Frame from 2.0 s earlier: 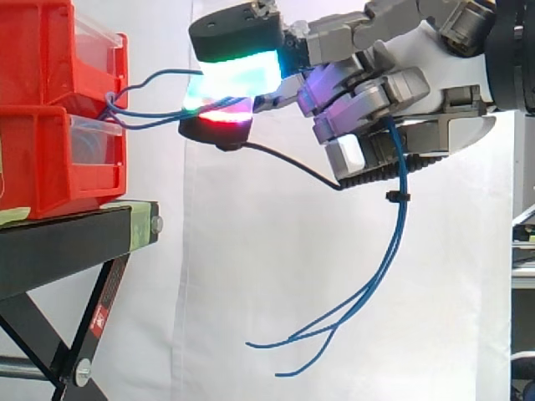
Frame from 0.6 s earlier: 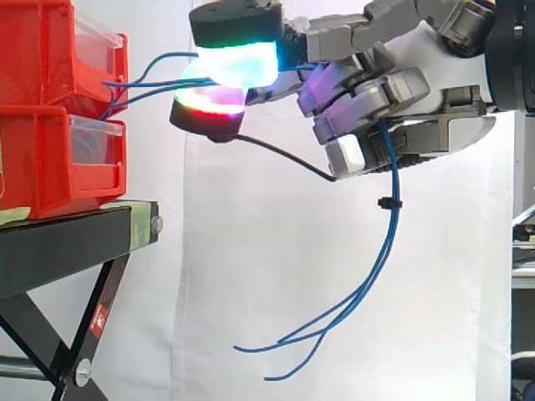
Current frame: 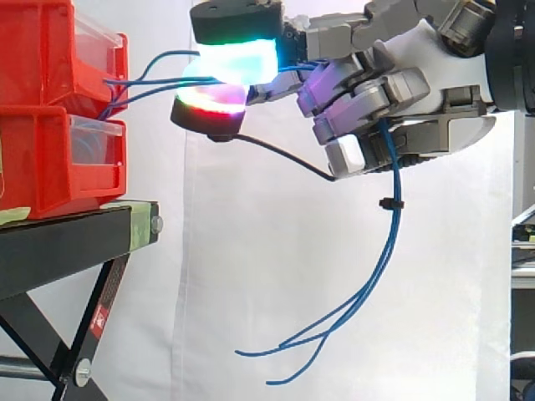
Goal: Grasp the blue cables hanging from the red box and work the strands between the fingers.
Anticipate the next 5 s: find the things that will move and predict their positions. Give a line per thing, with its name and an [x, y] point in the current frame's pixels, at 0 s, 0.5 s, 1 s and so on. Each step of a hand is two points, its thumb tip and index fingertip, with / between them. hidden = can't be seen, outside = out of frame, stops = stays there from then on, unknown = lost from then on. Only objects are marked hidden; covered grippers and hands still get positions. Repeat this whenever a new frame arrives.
five-fingered robot hand: [209, 68]/[189, 81] [208, 75]/[189, 86] [213, 90]/[186, 91] [215, 65]/[188, 84] [216, 31]/[191, 73] [219, 8]/[195, 63] [218, 8]/[200, 55] [217, 13]/[201, 55] [224, 7]/[199, 57] [210, 18]/[195, 62] [209, 24]/[195, 66]

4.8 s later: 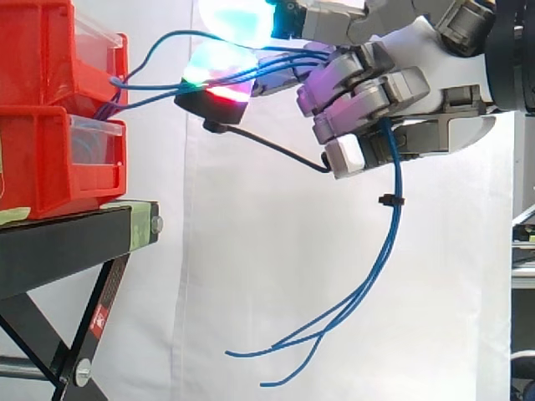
five-fingered robot hand: [209, 20]/[195, 63] [208, 29]/[195, 69] [207, 33]/[195, 71] stops

